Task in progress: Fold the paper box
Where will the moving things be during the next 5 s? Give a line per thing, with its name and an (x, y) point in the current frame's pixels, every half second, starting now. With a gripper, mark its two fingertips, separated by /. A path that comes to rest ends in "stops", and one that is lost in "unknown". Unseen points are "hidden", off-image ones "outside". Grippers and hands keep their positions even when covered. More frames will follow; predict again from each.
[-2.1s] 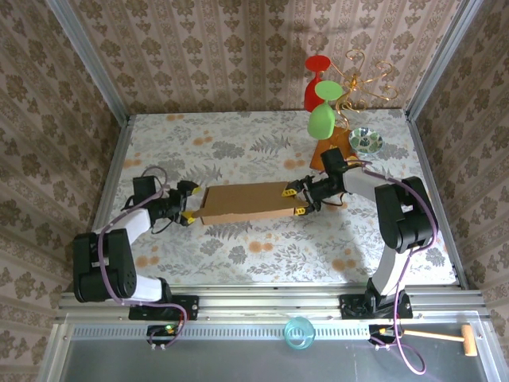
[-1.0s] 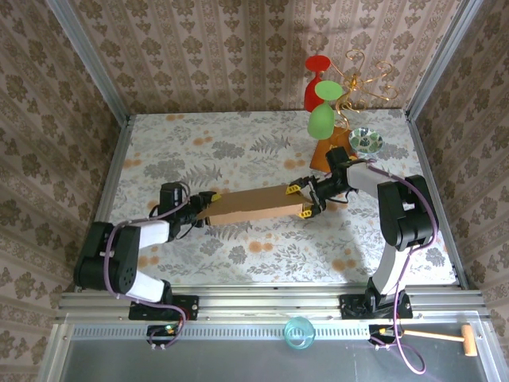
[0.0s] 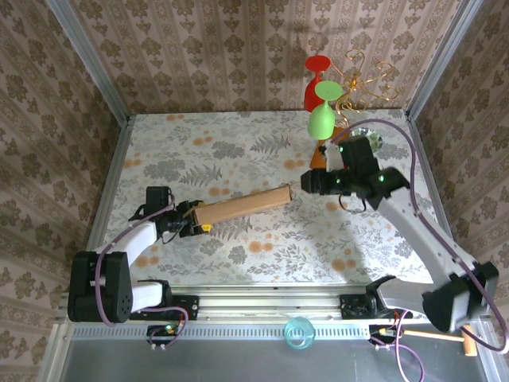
brown cardboard box: (242, 206) (235, 204) (231, 201) (231, 200) (230, 199) (229, 197) (229, 197) (229, 197) (229, 197) (229, 195) (226, 191)
robot's left gripper: (210, 224)/(207, 209) (205, 222)/(203, 208) (204, 222)/(202, 208) (203, 221)/(201, 207) (202, 220)/(201, 206) stops
robot's right gripper: (303, 181)/(313, 181) (282, 187)/(296, 177) (277, 186)/(286, 180) (277, 179)/(290, 172) (283, 176)/(290, 172) (280, 178)/(289, 173) (280, 178)/(281, 177) (279, 175)/(283, 173) (280, 174)/(280, 174) stops

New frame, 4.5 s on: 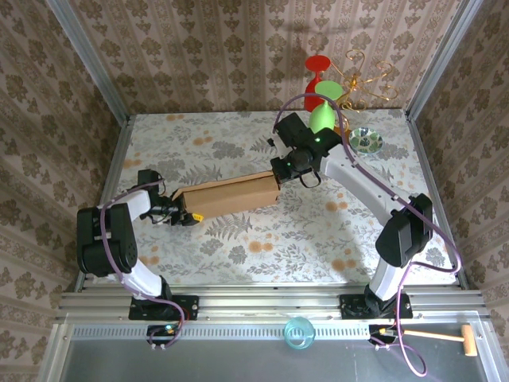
brown cardboard box: (229, 195) (226, 191) (224, 188) stops
robot's left gripper: (202, 216)/(201, 203) (203, 217)/(201, 203) (198, 213)/(194, 194) (172, 204)/(170, 185) (150, 195)/(158, 185) (153, 195)/(169, 190) (162, 194)/(175, 192) (166, 188)/(174, 187) (171, 187)/(175, 187) (173, 187)/(175, 186) (177, 190)/(179, 190)
robot's right gripper: (279, 174)/(279, 174) (277, 176)/(278, 176) (273, 166)/(273, 166) (267, 160)/(267, 160) (264, 157)/(264, 157) stops

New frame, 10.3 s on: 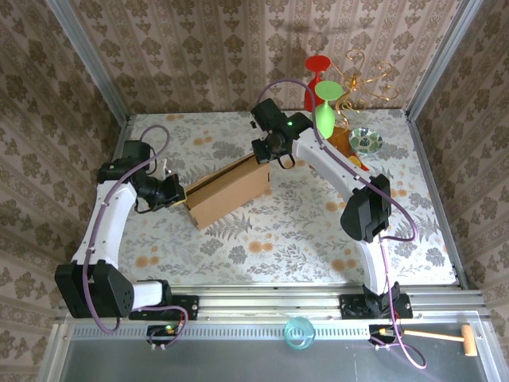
brown cardboard box: (227, 190) (228, 191) (229, 191) (229, 192) (230, 192) (230, 192) (230, 192) (231, 193) (231, 192) (231, 191) (238, 204)
robot's left gripper: (184, 199)/(184, 199) (185, 200)/(185, 200) (185, 201)/(185, 201) (183, 200)/(183, 200) (183, 199)/(183, 199) (183, 200)/(184, 200) (181, 207)/(195, 202) (189, 204)/(197, 192) (189, 209)/(193, 198) (192, 205)/(193, 202) (190, 194)/(194, 187)
robot's right gripper: (263, 155)/(264, 155) (263, 155)/(263, 155) (264, 156)/(265, 156) (262, 162)/(273, 160) (263, 152)/(276, 168) (252, 156)/(263, 174) (253, 155)/(261, 168) (253, 157)/(260, 169) (253, 158)/(259, 169) (256, 162)/(260, 170) (268, 171)/(270, 176)

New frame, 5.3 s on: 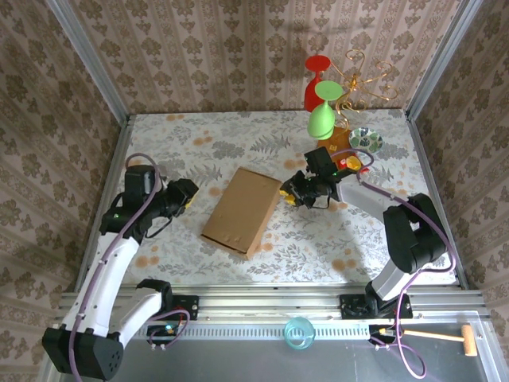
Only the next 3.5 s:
brown cardboard box: (242, 213) (242, 213) (244, 211) (242, 195) (239, 184) stops
robot's left gripper: (194, 195)/(198, 188) (203, 212)/(207, 207) (207, 225)/(211, 220) (206, 200)/(211, 194) (180, 172)/(198, 155) (126, 209)/(151, 189) (140, 211)/(168, 204) (148, 190)/(175, 187)
robot's right gripper: (282, 192)/(286, 197) (269, 202)/(277, 209) (260, 227)/(266, 231) (254, 215)/(258, 220) (255, 186)/(263, 201) (357, 175)/(385, 191) (348, 190)/(377, 194) (341, 177)/(368, 178)

